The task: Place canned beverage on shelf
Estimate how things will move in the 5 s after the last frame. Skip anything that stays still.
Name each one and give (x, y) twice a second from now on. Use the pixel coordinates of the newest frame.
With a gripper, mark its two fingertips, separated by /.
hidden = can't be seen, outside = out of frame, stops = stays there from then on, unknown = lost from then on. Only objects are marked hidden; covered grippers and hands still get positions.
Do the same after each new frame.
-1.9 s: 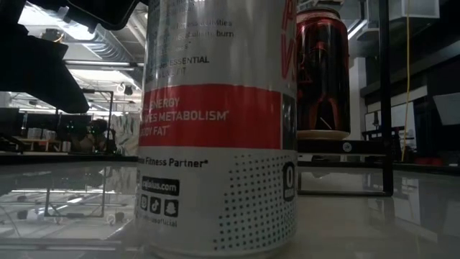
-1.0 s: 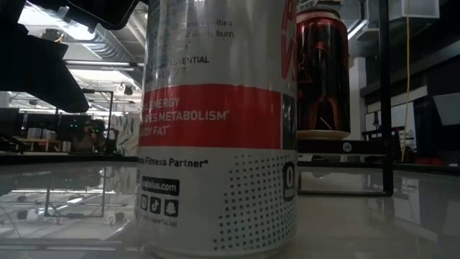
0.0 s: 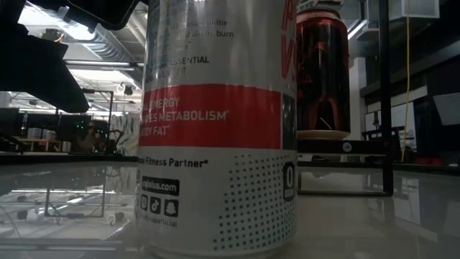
white Celsius can with red band: (218, 124) (218, 124) (218, 124) hidden hidden hidden hidden (290, 15) (285, 39) (282, 71) (279, 91)
right gripper: outside outside outside outside outside outside outside outside outside (278, 33)/(299, 37) (280, 54)/(299, 56)

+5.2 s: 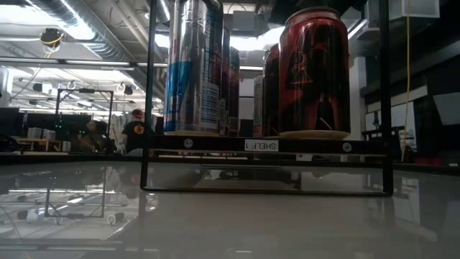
left gripper: outside outside outside outside outside outside outside outside outside (86, 11)/(85, 15) (106, 15)/(104, 19)
right gripper: (277, 59)/(298, 60) (272, 65)/(293, 65) (270, 64)/(296, 64) (264, 59)/(301, 58) (258, 53)/(305, 52) (260, 21)/(307, 22) outside outside (345, 5)/(349, 7) (358, 10)/(361, 14) (355, 20)/(357, 24)

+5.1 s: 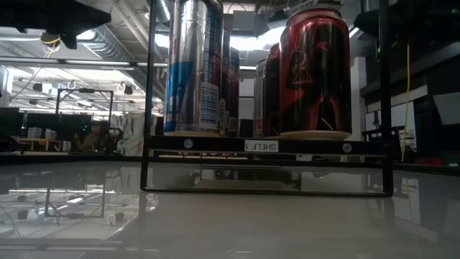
left gripper: (111, 16)/(109, 20) (121, 34)/(119, 38) (125, 64)/(124, 69) (124, 72)/(123, 76) stops
right gripper: (354, 22)/(355, 26) (351, 47)/(352, 52) (351, 59)/(352, 63) (354, 92)/(355, 97) (355, 98)/(356, 102) (359, 90)/(361, 94) (361, 81)/(363, 85) stops

